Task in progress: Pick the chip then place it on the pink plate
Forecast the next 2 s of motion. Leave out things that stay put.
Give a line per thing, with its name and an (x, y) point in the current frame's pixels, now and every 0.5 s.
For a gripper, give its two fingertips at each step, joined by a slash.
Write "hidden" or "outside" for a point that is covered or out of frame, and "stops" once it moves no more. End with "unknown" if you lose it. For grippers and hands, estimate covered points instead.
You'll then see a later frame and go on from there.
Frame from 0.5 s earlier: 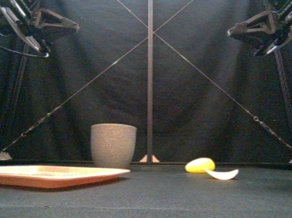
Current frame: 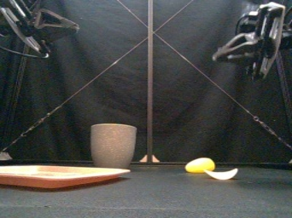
left gripper: (78, 26)/(78, 30) (76, 36)/(75, 39) (74, 42)/(73, 45) (73, 43)/(72, 46) (73, 44)/(72, 46)
right gripper: (213, 56)/(214, 60) (227, 93)/(243, 119) (222, 134)/(251, 167) (208, 146)/(238, 178) (203, 147)/(232, 178)

